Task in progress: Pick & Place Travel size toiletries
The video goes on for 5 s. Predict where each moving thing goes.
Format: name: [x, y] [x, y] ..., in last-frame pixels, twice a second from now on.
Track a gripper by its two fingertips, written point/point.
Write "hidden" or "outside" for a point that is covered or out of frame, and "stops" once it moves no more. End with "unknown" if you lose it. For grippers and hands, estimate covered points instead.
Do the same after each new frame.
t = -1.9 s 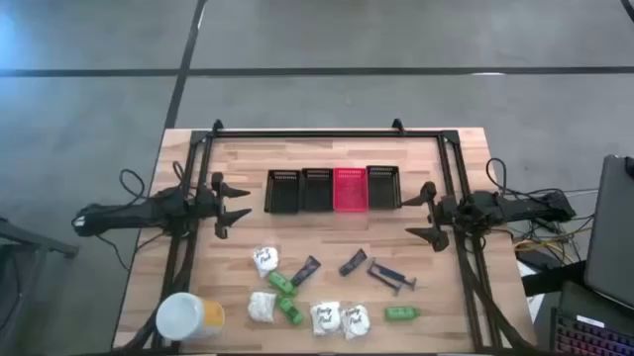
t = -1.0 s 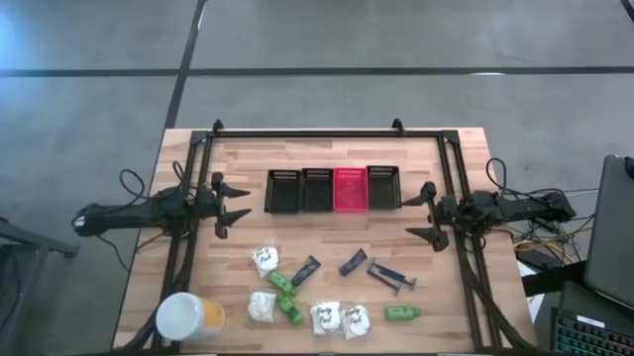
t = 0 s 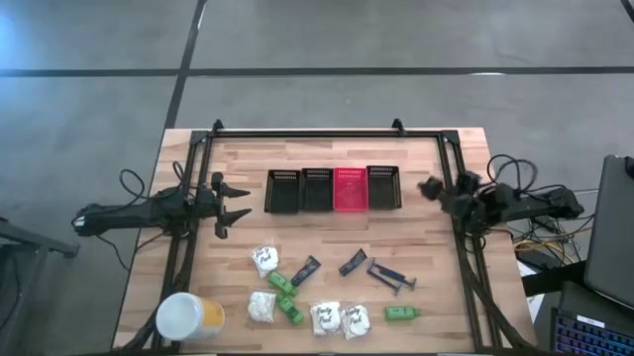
robot's right gripper: [434, 198]/[415, 188] [396, 224]/[387, 225] [389, 226]/[383, 229] [396, 269]/[401, 251] [400, 294]/[400, 272] [416, 318]/[413, 293] [413, 325]/[410, 299] [408, 326]/[406, 299] stops

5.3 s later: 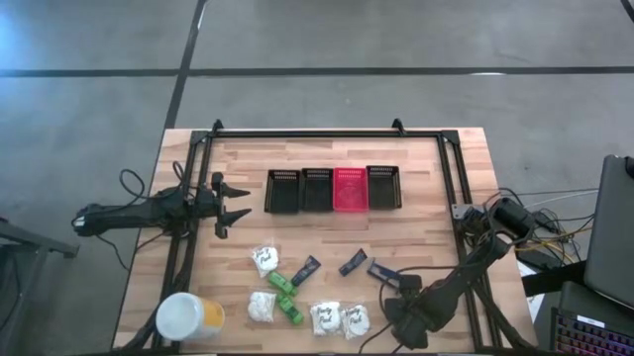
green travel bottle: hidden hidden hidden hidden [371, 271] [378, 220] [386, 191] stops
robot's right gripper: [405, 327]/[403, 302] [404, 325]/[403, 305] [401, 328]/[402, 318] [383, 320]/[386, 312] [360, 272]/[367, 268] [364, 208]/[372, 206] [382, 187]/[389, 186] [378, 191]/[388, 190] [369, 191]/[385, 188] [360, 245]/[368, 231] [366, 262]/[373, 251]

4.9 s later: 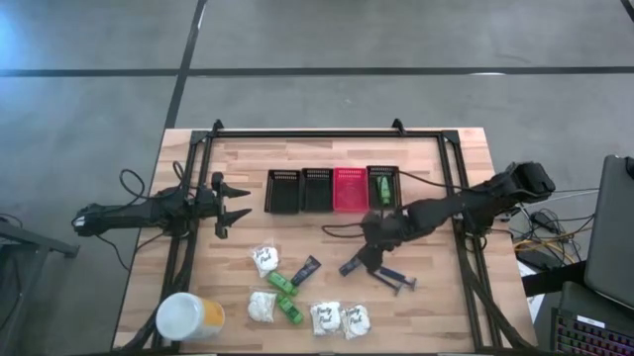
robot's right gripper: [364, 258]/[372, 247] [380, 261]/[388, 252] [385, 286]/[391, 276] [387, 298]/[390, 283] [386, 302]/[389, 283] [389, 294]/[393, 280] [386, 289]/[391, 280] [385, 290]/[390, 281] [383, 289]/[387, 280] stops

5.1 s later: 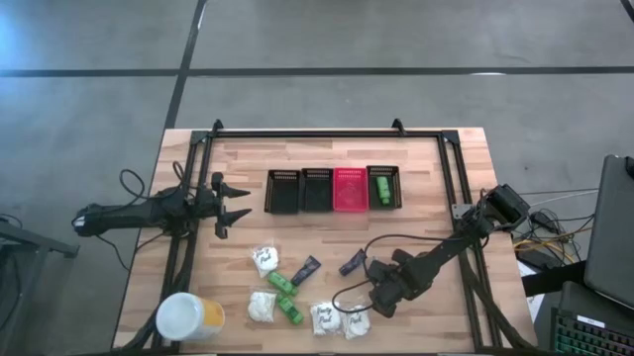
dark blue disposable razor: hidden hidden hidden hidden [356, 237] [349, 193] stops
robot's right gripper: [381, 287]/[384, 281] [384, 289]/[386, 286] [385, 290]/[386, 288] [381, 293]/[382, 292] [355, 245]/[356, 244] [347, 190]/[348, 190] [348, 193]/[351, 193] [341, 201]/[351, 196] [390, 260]/[395, 249] [391, 275]/[395, 266] [390, 274]/[393, 264]

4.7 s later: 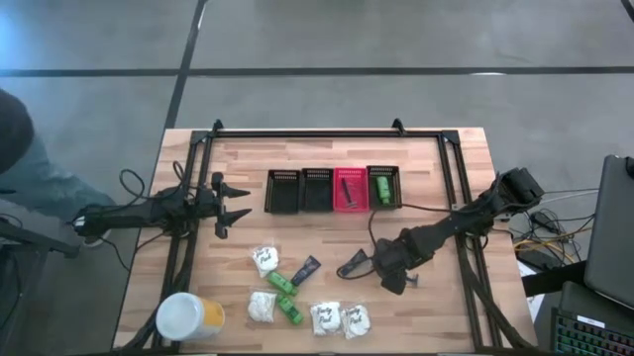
dark blue disposable razor: hidden hidden hidden [387, 274] [387, 274] [387, 274] hidden hidden [363, 207] [356, 198] [352, 195]
robot's right gripper: [393, 273]/[397, 263] [390, 274]/[393, 265] [388, 279]/[389, 272] [389, 281]/[392, 267] [390, 282]/[390, 265] [391, 277]/[386, 265] [389, 271]/[388, 268] [385, 264]/[385, 262] [355, 192]/[356, 192] [352, 196]/[354, 196] [347, 203]/[355, 199]

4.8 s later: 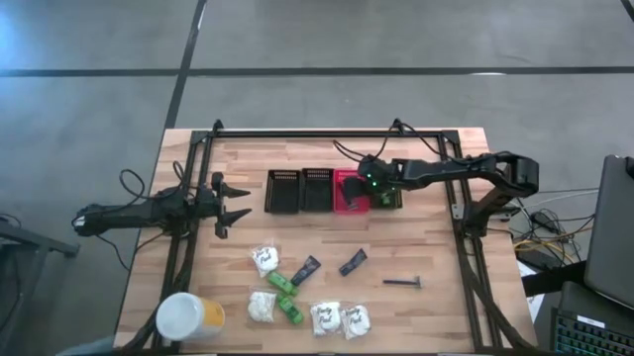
dark blue disposable razor: [402, 283] [402, 283] hidden hidden hidden hidden [372, 233] [355, 197] [350, 195] stops
robot's right gripper: [350, 193]/[357, 193] [380, 248]/[384, 239] [406, 288]/[407, 274] [398, 291]/[399, 273] [398, 287]/[398, 278] [396, 282]/[397, 281] [361, 216]/[362, 216] [349, 190]/[352, 190] [341, 184]/[350, 180] [342, 223]/[349, 214] [352, 244]/[357, 235]

